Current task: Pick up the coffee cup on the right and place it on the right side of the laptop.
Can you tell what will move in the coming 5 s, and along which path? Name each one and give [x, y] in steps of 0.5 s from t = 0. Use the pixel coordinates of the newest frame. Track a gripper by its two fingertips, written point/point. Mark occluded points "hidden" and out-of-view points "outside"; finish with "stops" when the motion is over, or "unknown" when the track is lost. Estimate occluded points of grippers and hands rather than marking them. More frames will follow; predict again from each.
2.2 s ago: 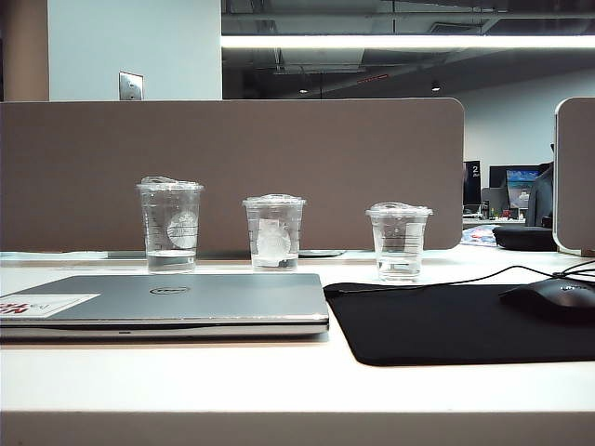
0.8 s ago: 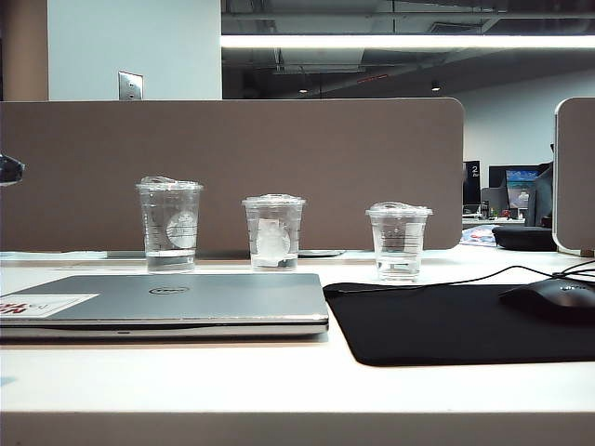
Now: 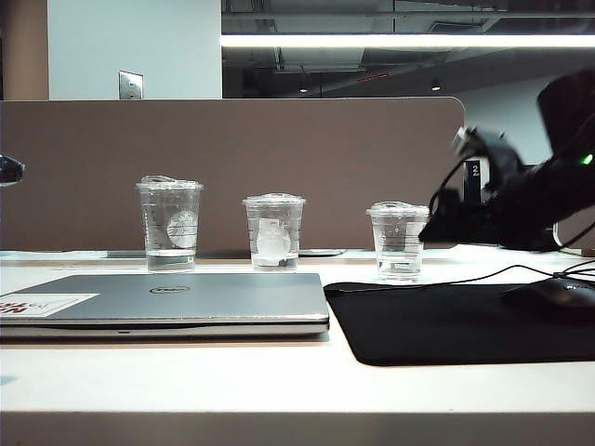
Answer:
clear plastic lidded cup: [399, 242] [399, 242] [399, 242] [397, 241] [395, 241] [394, 241] [392, 239] [407, 220] [422, 203] [403, 232] [398, 241]
robot's right gripper: [425, 238]/[472, 239] [405, 258]/[449, 257] [393, 263]/[436, 264] [375, 267]/[416, 268] [373, 267]/[415, 267] [381, 265]/[408, 265] [379, 265]/[407, 266] [385, 240]/[412, 242] [405, 229]/[434, 233] [374, 264]/[405, 268] [379, 274]/[412, 278]

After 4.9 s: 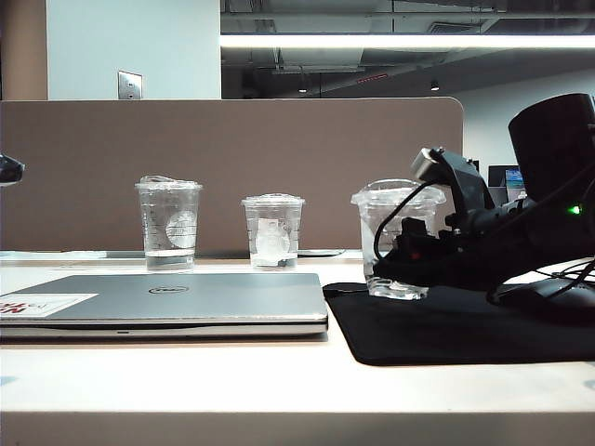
clear plastic lidded cup: [398, 239] [400, 246] [401, 251] stops
robot's left gripper: [16, 170]/[16, 170] [16, 170]/[16, 170] [16, 170]/[16, 170] [16, 170]/[16, 170] [16, 170]/[16, 170] outside outside stops
robot's right gripper: [379, 272]/[411, 275] [379, 281]/[414, 284] [371, 289]/[423, 295] [372, 291]/[427, 300] [400, 260]/[460, 271] [449, 207]/[517, 227] [526, 128]/[528, 129] [593, 32]/outside outside outside outside

